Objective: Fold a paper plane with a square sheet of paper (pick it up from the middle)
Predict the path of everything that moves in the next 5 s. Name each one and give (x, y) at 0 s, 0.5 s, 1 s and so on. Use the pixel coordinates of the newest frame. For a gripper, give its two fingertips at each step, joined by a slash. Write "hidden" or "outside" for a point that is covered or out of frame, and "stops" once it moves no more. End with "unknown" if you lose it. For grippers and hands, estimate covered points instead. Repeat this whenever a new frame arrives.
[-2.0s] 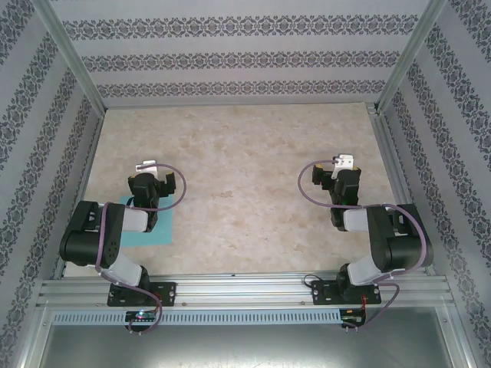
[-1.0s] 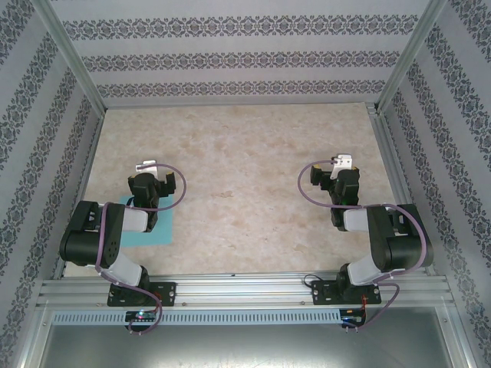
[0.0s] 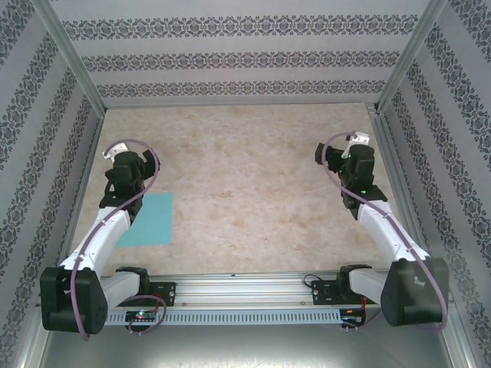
turquoise square paper sheet: (145, 219) (145, 219) (154, 215) (193, 199) (193, 199) (193, 199) (216, 199) (240, 199) (249, 199) (253, 200) (253, 200)
robot's left gripper: (121, 167)/(147, 154) (149, 212)/(171, 197) (169, 231)/(191, 216) (214, 210)/(237, 201) (174, 200)/(198, 190) (141, 210)/(164, 194) (139, 211)/(163, 196) (155, 207)/(177, 194) (167, 206)/(188, 194) (168, 201)/(189, 189) (178, 206)/(198, 195)
robot's right gripper: (324, 146)/(350, 152) (281, 165)/(302, 172) (266, 178)/(288, 183) (265, 182)/(288, 188) (236, 192)/(257, 195) (191, 193)/(210, 194) (191, 203)/(210, 204) (241, 202)/(260, 203) (241, 199)/(260, 199) (239, 205)/(258, 202) (236, 195)/(255, 194)

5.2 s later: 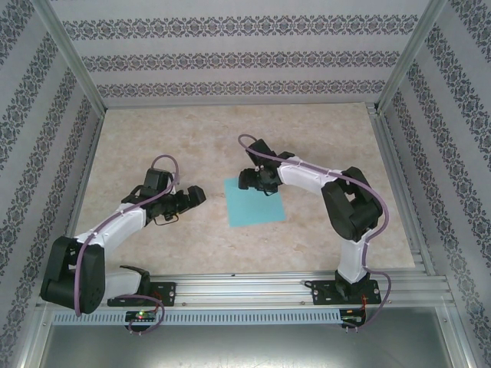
turquoise square paper sheet: (253, 200) (256, 201) (256, 201) (256, 201) (256, 201) (256, 200) (254, 200) (252, 199) (249, 198) (246, 197) (243, 196)
robot's left gripper: (183, 209)/(203, 198) (187, 208)/(207, 199) (190, 207)/(210, 198) (193, 206)/(214, 198) (202, 206)/(222, 199) (202, 206)/(223, 199) (202, 206)/(222, 199) (201, 204)/(221, 198) (190, 197)/(212, 190) (190, 198)/(212, 191) (193, 201)/(215, 194)
robot's right gripper: (244, 185)/(263, 188) (251, 188)/(270, 193) (244, 189)/(270, 187) (244, 202)/(270, 198) (244, 200)/(270, 199) (243, 201)/(267, 201) (243, 200)/(266, 200) (247, 199)/(258, 199) (233, 182)/(241, 187) (231, 187)/(239, 193) (242, 193)/(255, 199)

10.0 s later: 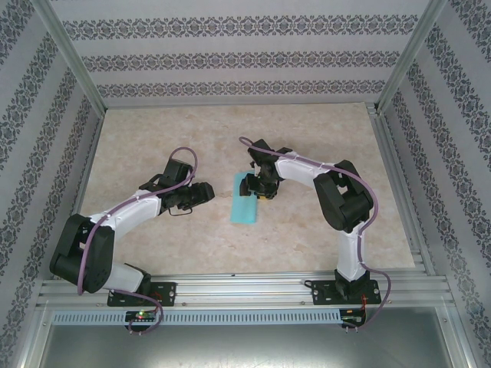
robot's left gripper: (199, 200)/(212, 195) (202, 201)/(214, 196) (223, 195)/(223, 195) (233, 193)/(233, 193) (237, 198)/(237, 197) stops
robot's right gripper: (246, 196)/(260, 198) (246, 196)/(260, 198) (246, 196)/(260, 198) (246, 196)/(260, 198) (246, 196)/(260, 198) (245, 195)/(260, 197) (252, 180)/(255, 181) (247, 190)/(247, 190) (252, 201)/(253, 201) stops

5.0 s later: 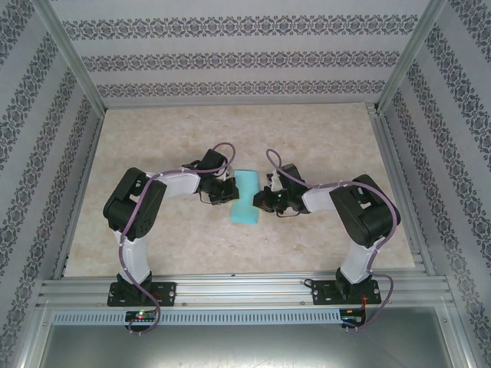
robot's right gripper: (252, 204)/(253, 204) (251, 204)/(252, 205) (250, 211)/(251, 211) (250, 210)/(251, 210) (251, 215)/(252, 215) (251, 217)/(252, 218) (251, 219)/(252, 219) (251, 221)/(252, 222) (251, 198)/(252, 198) (253, 198)/(255, 198) (255, 199)/(257, 200)

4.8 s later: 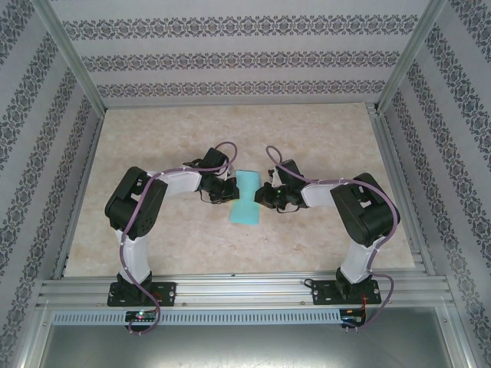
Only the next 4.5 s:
robot's right gripper: (255, 200)/(257, 201) (255, 186)/(257, 187) (257, 191)/(258, 192) (254, 179)/(256, 180) (255, 183)/(257, 184) (255, 177)/(257, 178) stops

